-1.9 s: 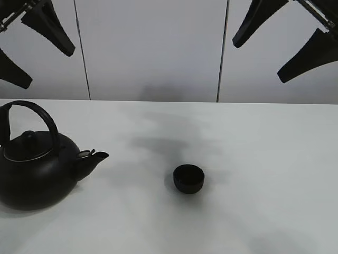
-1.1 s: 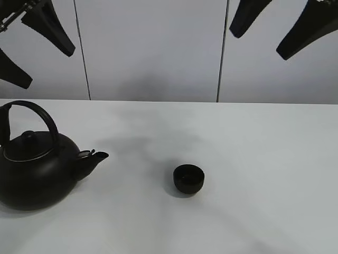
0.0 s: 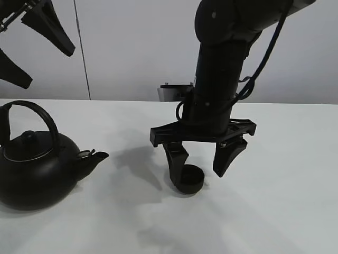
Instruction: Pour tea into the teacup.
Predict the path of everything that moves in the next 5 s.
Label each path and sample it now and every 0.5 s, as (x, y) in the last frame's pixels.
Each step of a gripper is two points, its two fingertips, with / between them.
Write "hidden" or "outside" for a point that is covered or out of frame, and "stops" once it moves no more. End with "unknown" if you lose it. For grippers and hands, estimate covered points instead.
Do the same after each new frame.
small black teacup: (189, 179) (188, 178) (187, 174) (168, 170) (142, 169) (142, 178) (142, 182) (141, 184) stops
right gripper: (176, 184)/(219, 176) (171, 188)/(213, 181) (171, 185)/(206, 181) (152, 183)/(184, 179) (126, 184)/(160, 179) (127, 193)/(160, 188) (127, 197)/(160, 191) (124, 193)/(162, 187) (131, 164)/(174, 159) outside outside

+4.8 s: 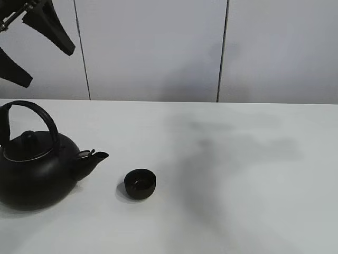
left gripper: (72, 52)/(30, 83) (72, 52)/(30, 83) (72, 52)/(30, 83) (72, 52)/(30, 83) (72, 52)/(30, 83) (72, 40)/(30, 70) (71, 19)/(31, 48) outside outside outside outside

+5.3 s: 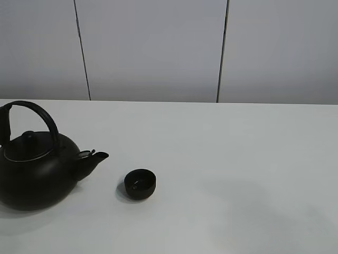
black teapot: (40, 162) (40, 162) (40, 162) (40, 162) (39, 159) (43, 144) (54, 143) (64, 143) (61, 147) (58, 151) (61, 149)
left gripper: outside (20, 119)/(2, 145) (26, 118)/(12, 142) (26, 124)/(15, 140) (22, 119)/(11, 132) (25, 104)/(14, 118) (39, 103)/(28, 119) (51, 103)/(40, 122) (50, 106)/(40, 128) (50, 108)/(40, 133) (55, 106)/(45, 133)

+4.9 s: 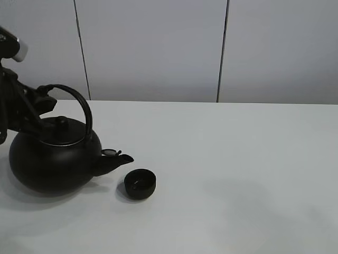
black teapot: (61, 148) (60, 152) (59, 154) (60, 145) (62, 136) (40, 137) (37, 149) (35, 162) (33, 166) stops
left gripper: (55, 105)/(44, 131) (57, 108)/(45, 137) (57, 111)/(45, 140) (50, 107)/(39, 125) (43, 104)/(33, 110) (20, 102)/(9, 113) (19, 112)/(8, 126) (18, 121)/(7, 138) (17, 123)/(5, 144) outside outside

